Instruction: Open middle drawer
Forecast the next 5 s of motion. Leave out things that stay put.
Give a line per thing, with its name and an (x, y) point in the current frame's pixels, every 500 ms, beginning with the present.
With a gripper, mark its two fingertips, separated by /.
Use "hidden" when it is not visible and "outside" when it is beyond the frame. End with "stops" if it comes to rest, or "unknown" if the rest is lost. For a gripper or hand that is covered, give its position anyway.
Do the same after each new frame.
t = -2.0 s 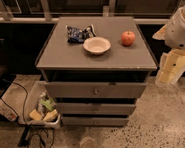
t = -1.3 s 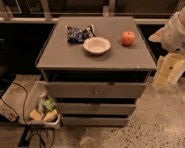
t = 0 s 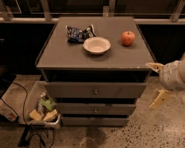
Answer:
robot gripper: (146, 64)/(150, 108) (139, 67)/(144, 110) (131, 77)/(133, 117) (125, 87)/(126, 125) (123, 92)/(123, 128) (121, 95)/(121, 128) (120, 98)/(119, 129) (120, 100)/(119, 129) (119, 101)/(119, 130) (117, 101)/(116, 130) (114, 100)/(113, 129)

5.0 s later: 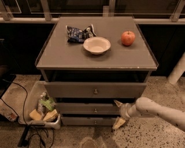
gray drawer with metal knob: (95, 106) (95, 106) (95, 106) (95, 107) (95, 109) (95, 110) (95, 110) (95, 111) (95, 112) stops
robot gripper: (114, 100)/(113, 129) (115, 99)/(112, 124) (114, 100)/(112, 122) (113, 102)/(111, 114) (112, 105)/(112, 112) (112, 107)/(112, 114) (113, 107)/(112, 115) (113, 108)/(112, 117) (113, 110)/(112, 123) (115, 112)/(114, 124) (116, 114)/(115, 125)

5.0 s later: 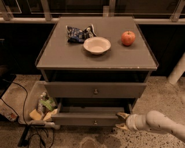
gray drawer with metal knob: (95, 113) (95, 114) (95, 115) (95, 113) (95, 113) (95, 114) (95, 116) stops
robot gripper: (116, 114)/(115, 125) (116, 116)/(116, 131) (116, 119)/(117, 136) (120, 110)/(116, 141) (120, 111)/(116, 135) (119, 114)/(115, 130) (118, 119)/(116, 129) (118, 120)/(116, 129) (118, 119)/(116, 129) (117, 118)/(115, 130) (117, 119)/(116, 132)

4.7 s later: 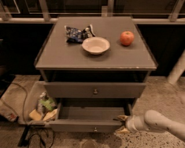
gray drawer with metal knob: (95, 116) (95, 117) (95, 118) (95, 118) (95, 118) (95, 118) (95, 119) (95, 119) (95, 121) stops
robot gripper: (117, 117)/(115, 132) (117, 121)/(116, 132) (118, 123)/(116, 132) (118, 123)/(116, 133) (118, 123)/(116, 133) (118, 122)/(116, 135) (119, 120)/(116, 138) (118, 122)/(115, 138) (117, 126)/(116, 137) (117, 129)/(116, 139) (117, 129)/(116, 139)

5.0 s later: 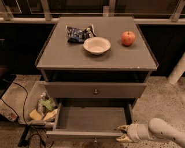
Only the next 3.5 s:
robot gripper: (117, 129)/(116, 139) (117, 128)/(116, 139) (117, 127)/(116, 143) (120, 126)/(118, 145) (120, 130)/(118, 142) (119, 131)/(118, 142) stops

